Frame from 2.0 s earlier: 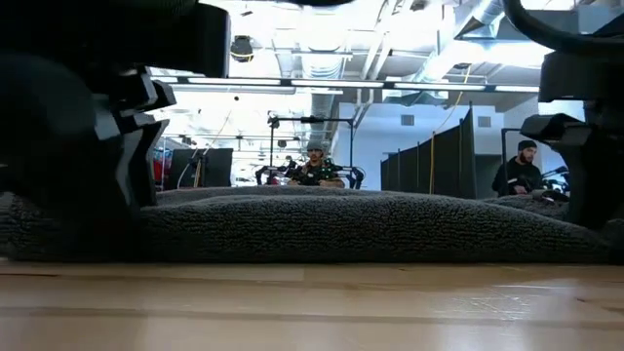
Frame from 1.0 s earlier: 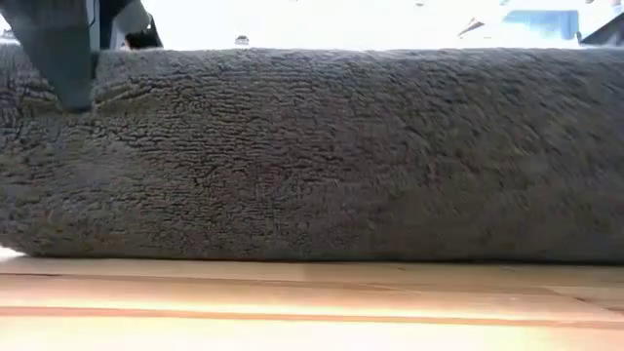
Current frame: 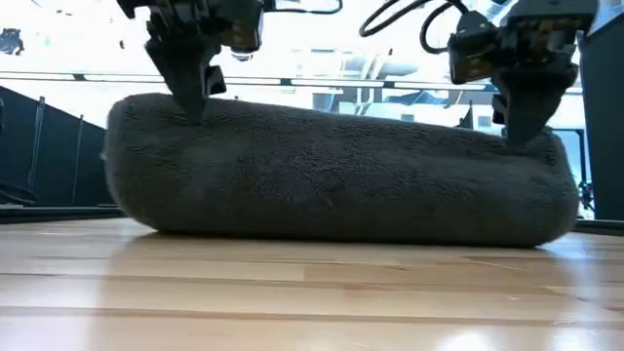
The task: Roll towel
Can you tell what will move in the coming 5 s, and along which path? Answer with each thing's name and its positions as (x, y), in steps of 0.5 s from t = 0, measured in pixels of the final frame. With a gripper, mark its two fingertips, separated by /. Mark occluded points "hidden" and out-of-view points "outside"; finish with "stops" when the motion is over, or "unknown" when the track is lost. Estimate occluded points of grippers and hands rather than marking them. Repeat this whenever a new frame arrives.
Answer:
dark gray towel: (336, 174) (331, 192) (327, 205) (326, 206) (328, 210) (338, 216) (350, 222) stops
robot's left gripper: (198, 125)/(197, 124) (210, 179)/(209, 178) (224, 190)/(223, 189) (249, 151)/(250, 153) (222, 192)/(218, 195) (214, 229)/(209, 232) (154, 216)/(144, 212) (108, 171)/(86, 158) (184, 40)/(158, 14) (195, 128)/(171, 137) (200, 162)/(171, 178)
robot's right gripper: (510, 171)/(510, 171) (472, 189)/(472, 190) (457, 206)/(461, 210) (434, 189)/(436, 191) (410, 197)/(409, 197) (422, 249)/(419, 245) (482, 251)/(467, 248) (617, 230)/(566, 228) outside outside outside

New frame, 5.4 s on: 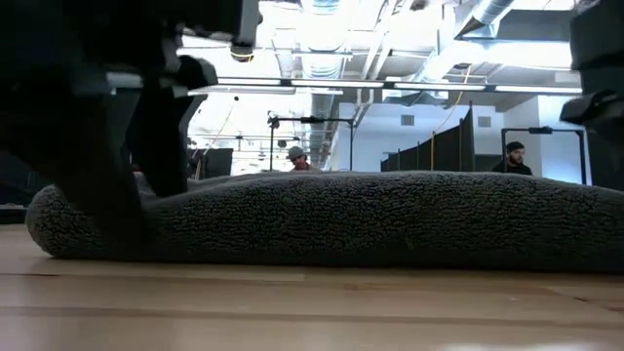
dark gray towel: (351, 220) (358, 198) (364, 175) (371, 153) (397, 173) (423, 193) (444, 210) (448, 209) (451, 209) stops
robot's left gripper: (175, 210)/(139, 237) (175, 241)/(163, 253) (109, 229)/(103, 231) (158, 108)/(154, 105) (225, 123)/(223, 120) (281, 139)/(280, 137) (294, 213)/(293, 211) (296, 214)/(294, 205) (296, 187)/(296, 183) (319, 104)/(318, 85) (316, 172)/(312, 154)
robot's right gripper: outside outside outside outside outside outside outside (606, 229)/(614, 246) (597, 194)/(602, 213) (553, 75)/(550, 117) (582, 180)/(581, 210)

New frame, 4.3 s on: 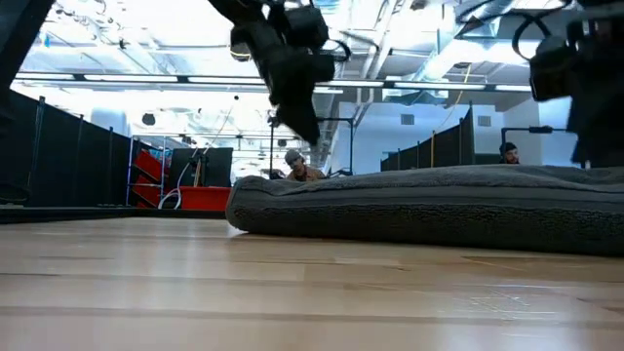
dark gray towel: (453, 209) (453, 212) (447, 214) (410, 214) (367, 211) (345, 209) (349, 209) stops
robot's left gripper: (315, 145)/(316, 138) (319, 133)/(313, 111) (302, 196)/(299, 178) (268, 217)/(265, 198) (229, 208)/(228, 192) (232, 176)/(231, 159) (233, 34)/(233, 31) outside (136, 39)/(136, 39) (136, 41)/(136, 41) (136, 55)/(136, 55)
robot's right gripper: (570, 150)/(575, 175) (595, 141)/(590, 178) (580, 220)/(584, 245) (530, 217)/(536, 240) (461, 220)/(465, 240) (463, 185)/(464, 204) (471, 101)/(468, 111) (404, 22)/(404, 22) (453, 55)/(453, 55) (471, 60)/(471, 60) (473, 126)/(473, 126)

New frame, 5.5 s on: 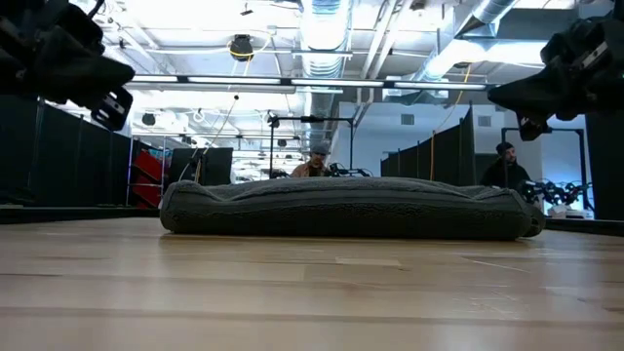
robot's left gripper: (130, 72)/(130, 72) (139, 90)/(139, 90) (152, 98)/(152, 98) stops

